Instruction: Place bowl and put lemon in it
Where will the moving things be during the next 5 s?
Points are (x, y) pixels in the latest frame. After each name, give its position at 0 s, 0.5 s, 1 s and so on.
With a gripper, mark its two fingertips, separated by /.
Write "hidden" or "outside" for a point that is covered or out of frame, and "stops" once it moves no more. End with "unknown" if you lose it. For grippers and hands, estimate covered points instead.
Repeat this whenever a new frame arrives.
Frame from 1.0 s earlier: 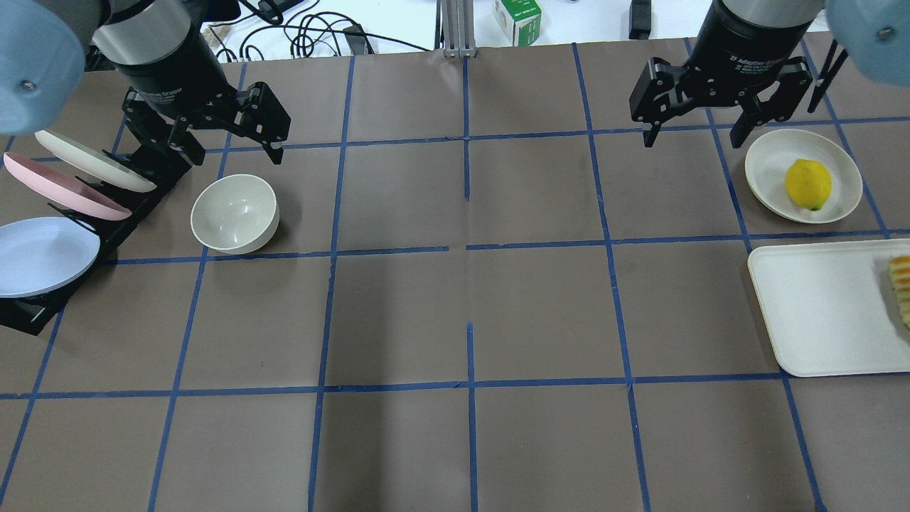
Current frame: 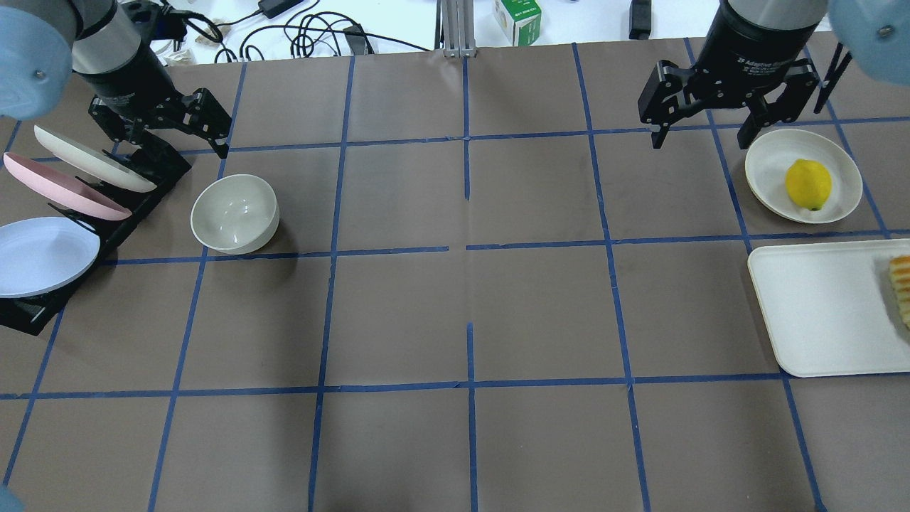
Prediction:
white bowl: (235, 215) (235, 215) (235, 215) (236, 215) (244, 212) (308, 197) (380, 199) (452, 208) (464, 218) (461, 225) (461, 226)
yellow lemon: (808, 183) (808, 183) (808, 183) (808, 183) (808, 183) (815, 186) (814, 175) (810, 160) (749, 151) (652, 159) (566, 179)
robot's left gripper: (163, 157)/(224, 155) (156, 192)/(206, 191) (181, 225)/(225, 224) (198, 231)/(226, 231) (214, 218)/(214, 218) (266, 201)/(266, 201) (371, 211)/(371, 211) (426, 219)/(426, 219) (427, 225)/(427, 225) (418, 224)/(425, 223) (333, 188)/(385, 185)
robot's right gripper: (657, 144)/(736, 145) (710, 145)/(783, 143) (780, 132)/(846, 131) (801, 153)/(859, 149) (798, 178)/(851, 174) (793, 188)/(839, 182) (805, 183)/(840, 178) (796, 161)/(835, 156) (726, 152)/(768, 150) (627, 160)/(671, 158) (544, 182)/(587, 182)

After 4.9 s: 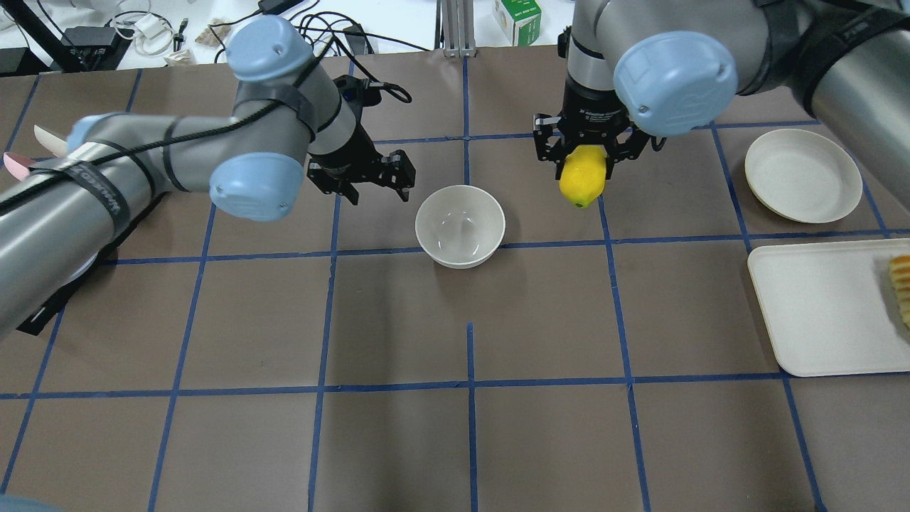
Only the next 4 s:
yellow lemon: (583, 175) (524, 191) (472, 212) (461, 231) stops
robot's left gripper: (364, 202)/(404, 199) (268, 166)/(333, 166) (227, 168)/(296, 167) (215, 169)/(285, 170) (214, 166)/(284, 168) stops
robot's right gripper: (563, 176)/(606, 175) (501, 190)/(542, 189) (454, 209)/(492, 210) (443, 232)/(478, 233) (444, 243)/(478, 244) (439, 237)/(482, 238) (452, 205)/(506, 207) (547, 155)/(610, 162) (614, 167)/(687, 165)

